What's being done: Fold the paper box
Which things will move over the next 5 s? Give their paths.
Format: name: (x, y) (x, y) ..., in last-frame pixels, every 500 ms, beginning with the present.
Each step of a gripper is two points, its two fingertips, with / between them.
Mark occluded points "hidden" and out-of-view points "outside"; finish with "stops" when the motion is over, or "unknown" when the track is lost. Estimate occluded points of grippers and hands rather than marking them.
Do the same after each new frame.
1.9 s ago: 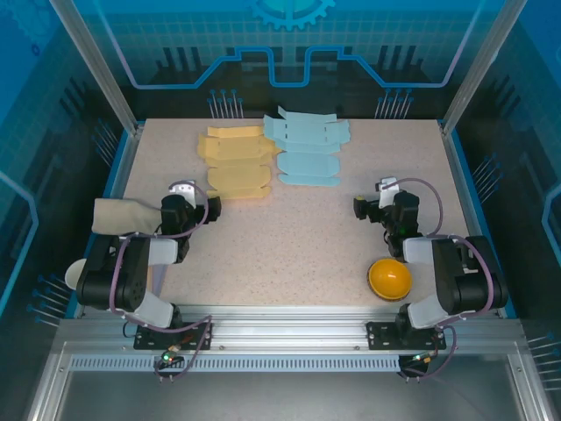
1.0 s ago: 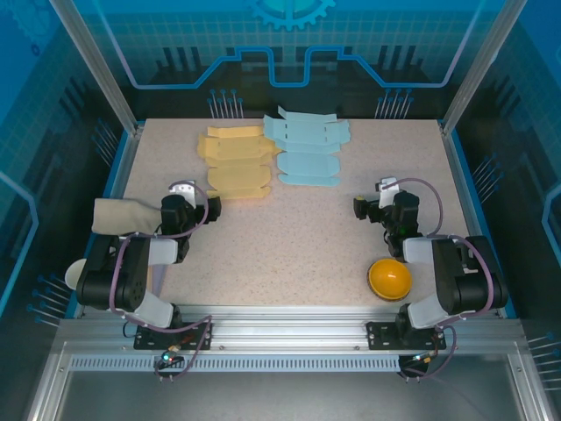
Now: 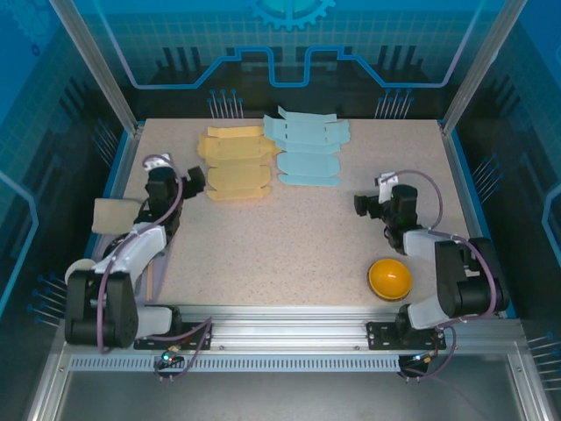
light blue paper box: (307, 146) (307, 146) (307, 146) (310, 152) (316, 173) (319, 186) (321, 187) (326, 188) (313, 174) (291, 175) (283, 187)
robot's left gripper: (164, 181)/(194, 171) (175, 200)/(199, 182) (189, 209)/(213, 192) (193, 211)/(217, 194) (205, 213)/(230, 198) (237, 195)/(259, 184) (266, 187)/(281, 182) (279, 187)/(283, 186) (289, 167)/(289, 167) (243, 181)/(243, 181) (240, 192)/(241, 192)
robot's right gripper: (361, 195)/(390, 190) (305, 146)/(335, 140) (297, 175)/(324, 171) (301, 186)/(327, 182) (321, 216)/(350, 215) (327, 220)/(356, 219) (328, 204)/(356, 201) (324, 203)/(351, 197) (327, 186)/(354, 178) (323, 157)/(332, 140) (315, 158)/(317, 140)

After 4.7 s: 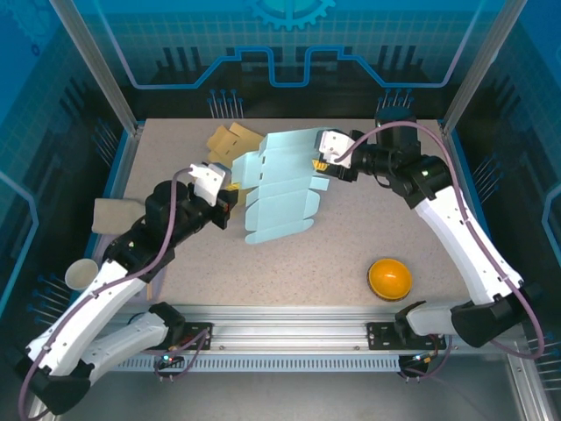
light blue paper box: (283, 182) (283, 191) (285, 198) (293, 201) (300, 203) (305, 206) (302, 202) (300, 208) (301, 206) stops
robot's left gripper: (238, 185)/(238, 185) (236, 194)/(236, 195) (234, 199)/(235, 199) (224, 193)/(238, 208) (215, 186)/(234, 206) (235, 182)/(251, 204) (281, 184)/(289, 211) (287, 193)/(292, 220) (292, 207)/(294, 225) (296, 217)/(296, 218) (250, 187)/(262, 207)
robot's right gripper: (315, 161)/(319, 143) (316, 165)/(317, 148) (319, 172)/(319, 162) (321, 176)/(321, 176) (343, 185)/(343, 185) (351, 194)/(351, 194) (343, 192)/(343, 192) (337, 197)/(337, 197) (335, 201)/(335, 201) (340, 205)/(340, 205) (352, 188)/(352, 188)

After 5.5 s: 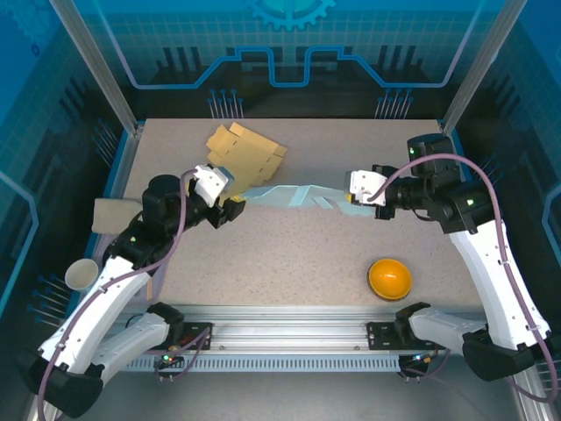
light blue paper box: (303, 197) (302, 207) (298, 209) (296, 210) (305, 206) (310, 243) (312, 245) (319, 250) stops
robot's left gripper: (230, 178)/(245, 194) (236, 187)/(248, 206) (251, 196)/(260, 217) (256, 201)/(262, 213) (209, 199)/(228, 221) (194, 196)/(217, 212) (194, 197)/(217, 212) (203, 200)/(225, 214) (204, 200)/(226, 211) (223, 214)/(238, 213) (240, 224)/(251, 223)
robot's right gripper: (348, 193)/(348, 193) (345, 200)/(345, 200) (342, 199)/(342, 199) (342, 201)/(342, 201) (349, 196)/(349, 196) (358, 232)/(358, 232) (336, 223)/(336, 223) (334, 213)/(334, 213) (328, 220)/(328, 220) (326, 212)/(326, 212) (326, 211)/(326, 211)

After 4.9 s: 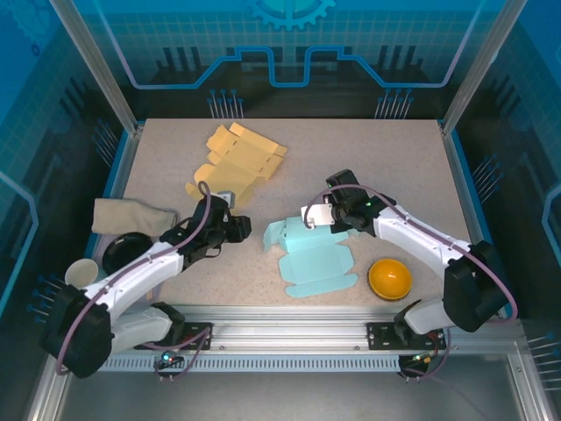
light blue paper box: (315, 252) (318, 253) (317, 244) (317, 240) (318, 243) (318, 246) (319, 246) (318, 245) (315, 240) (310, 235) (310, 237)
robot's left gripper: (235, 224)/(247, 223) (253, 227)/(263, 229) (247, 232)/(256, 235) (239, 233)/(249, 236) (255, 235)/(265, 239) (267, 237)/(276, 243) (277, 231)/(288, 237) (281, 227)/(294, 234) (283, 217)/(296, 225) (284, 208)/(297, 214) (283, 212)/(296, 221)

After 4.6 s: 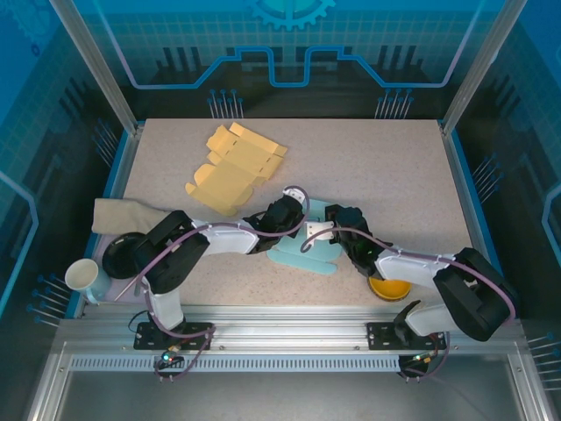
robot's left gripper: (283, 208)/(296, 214) (282, 212)/(295, 221) (285, 216)/(294, 224) (285, 209)/(294, 213) (279, 205)/(290, 209) (275, 205)/(288, 209) (271, 207)/(288, 214) (269, 210)/(289, 218) (270, 211)/(288, 220) (269, 211)/(283, 214) (265, 212)/(282, 214)

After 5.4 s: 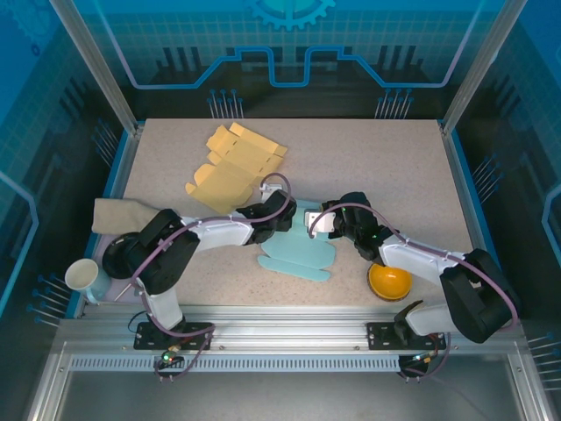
light blue paper box: (302, 238) (301, 238) (305, 238) (307, 239) (308, 243) (309, 247) (310, 248) (310, 249) (310, 249) (311, 246) (312, 239)
robot's left gripper: (262, 212)/(281, 213) (267, 213)/(280, 213) (258, 218)/(281, 222) (259, 222)/(284, 230) (258, 219)/(283, 227) (254, 224)/(278, 231) (249, 232)/(269, 238) (263, 229)/(279, 236) (278, 236)/(292, 244) (277, 233)/(291, 241) (270, 226)/(287, 236)

